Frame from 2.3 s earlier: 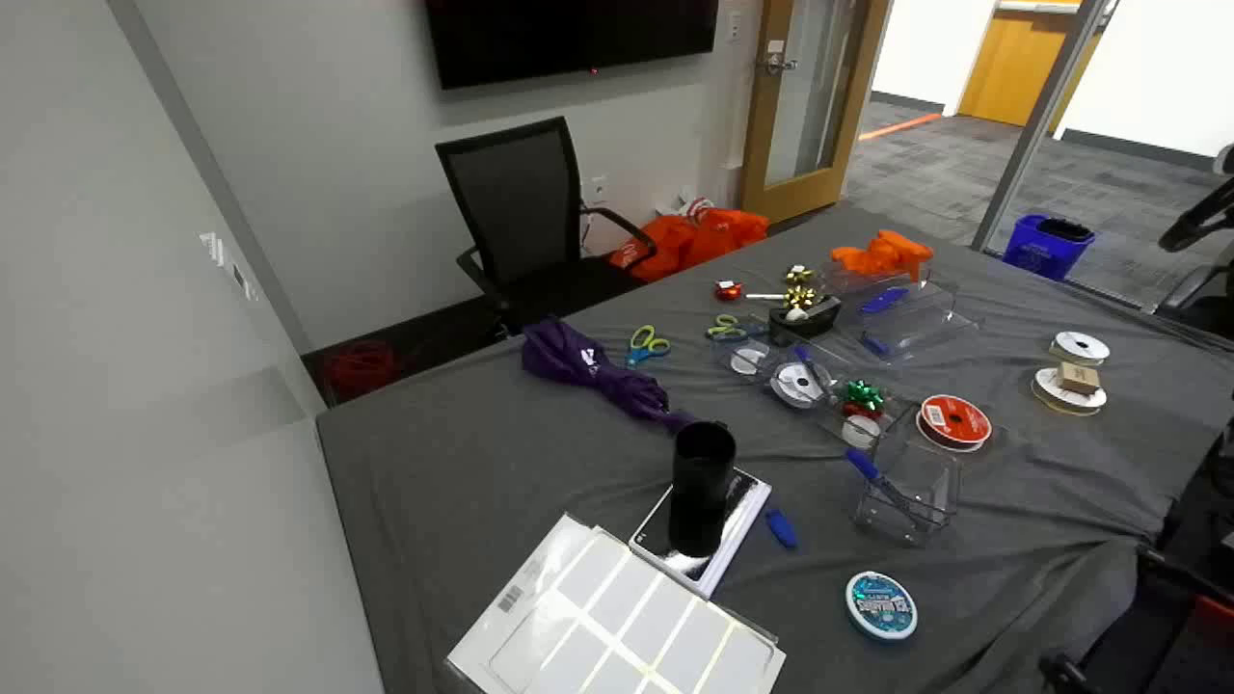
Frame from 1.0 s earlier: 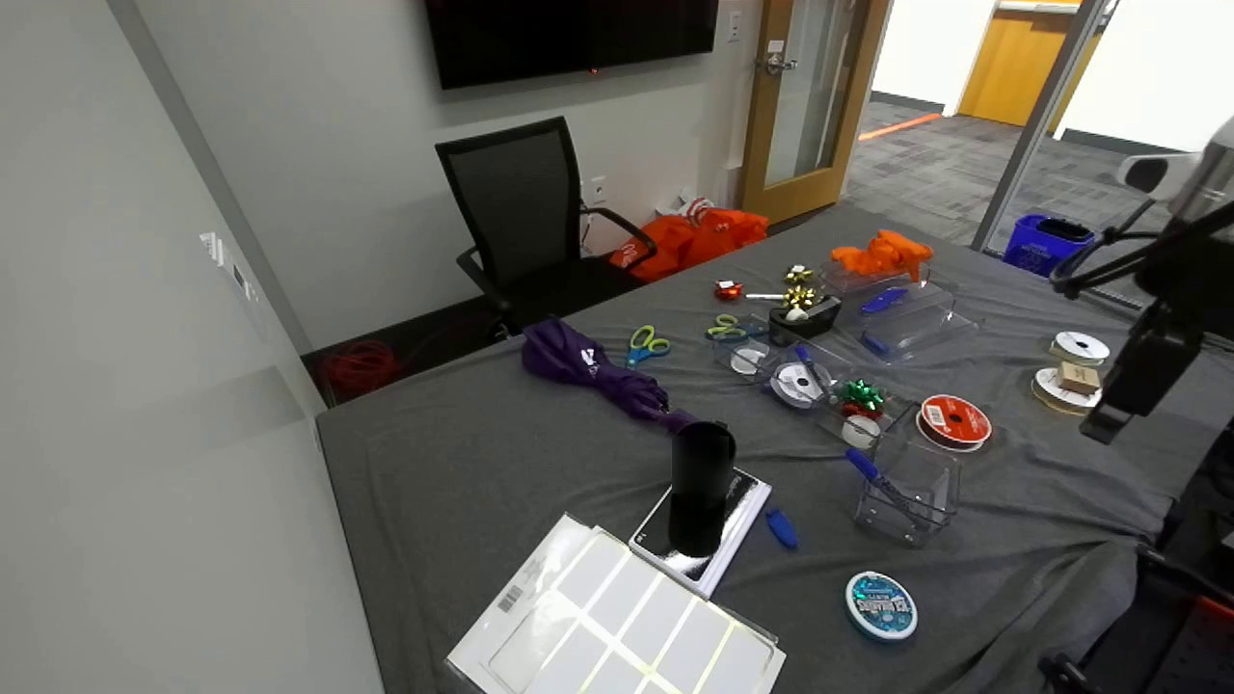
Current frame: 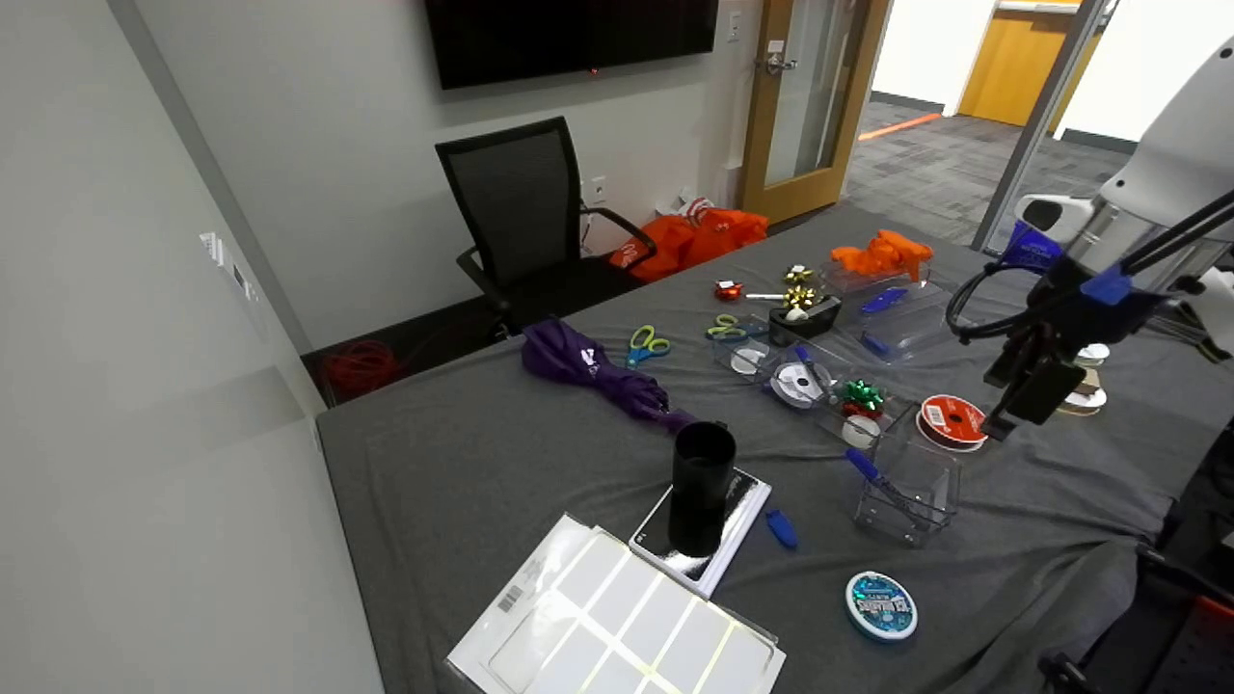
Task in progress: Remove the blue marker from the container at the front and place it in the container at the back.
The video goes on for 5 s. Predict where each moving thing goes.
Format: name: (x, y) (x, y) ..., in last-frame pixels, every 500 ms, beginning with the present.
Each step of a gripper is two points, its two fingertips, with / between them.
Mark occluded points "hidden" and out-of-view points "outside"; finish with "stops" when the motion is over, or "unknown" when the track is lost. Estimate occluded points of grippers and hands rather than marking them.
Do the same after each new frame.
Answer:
blue-capped marker: (885, 488) (885, 488) (885, 488) (885, 488) (885, 488) (887, 486) (887, 474) (877, 439) (866, 405) (853, 337) (815, 300)
gripper: (991, 379)/(990, 427) (960, 402)/(958, 452) (906, 425)/(904, 476) (878, 436)/(879, 490) (865, 439)/(866, 490) (862, 451)/(863, 479) (861, 455)/(861, 466) (851, 441)/(850, 451) (848, 382)/(845, 389) (847, 293)/(838, 297) (810, 258)/(801, 261)

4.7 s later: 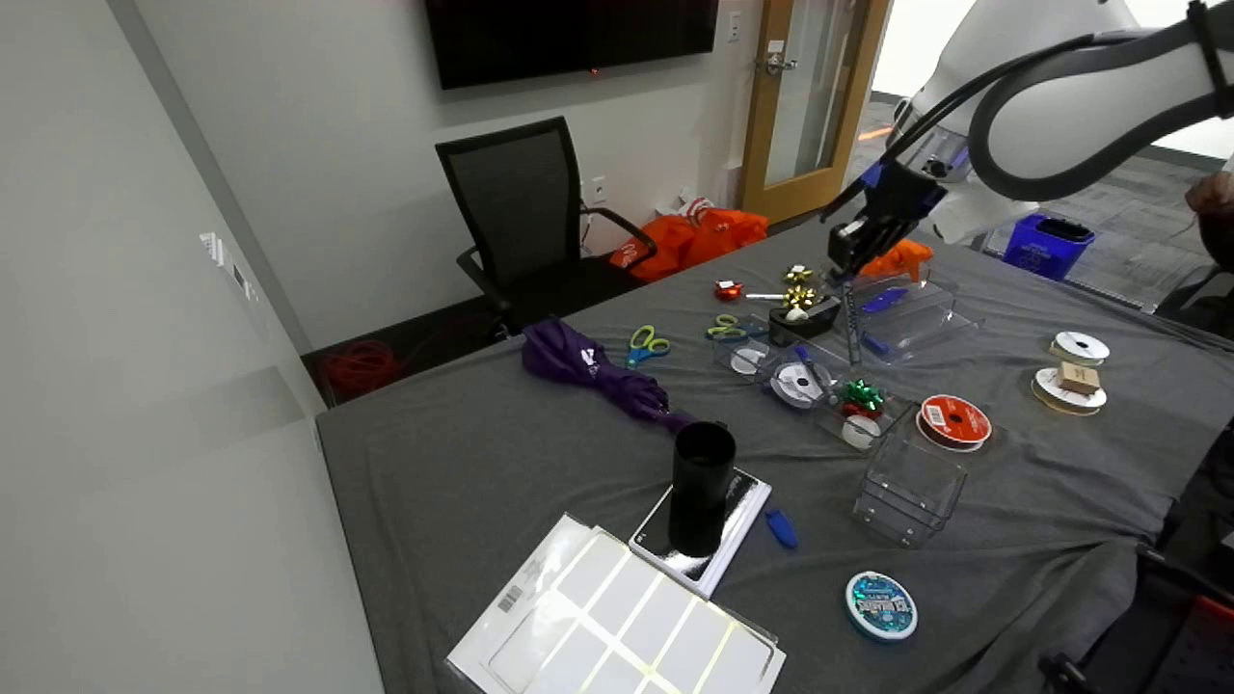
blue-capped marker: (848, 314) (803, 295) (812, 293) (812, 313) (812, 324) (813, 330) (813, 341) (811, 352) (810, 363) stops
gripper: (842, 277)/(833, 281) (798, 255)/(789, 258) (800, 267)/(794, 274) (798, 294)/(793, 303) (798, 291)/(794, 300) (797, 288)/(794, 298) (790, 316)/(787, 325) (787, 329)/(783, 338) (803, 334)/(799, 343) (811, 332)/(803, 348) (817, 316)/(800, 355)

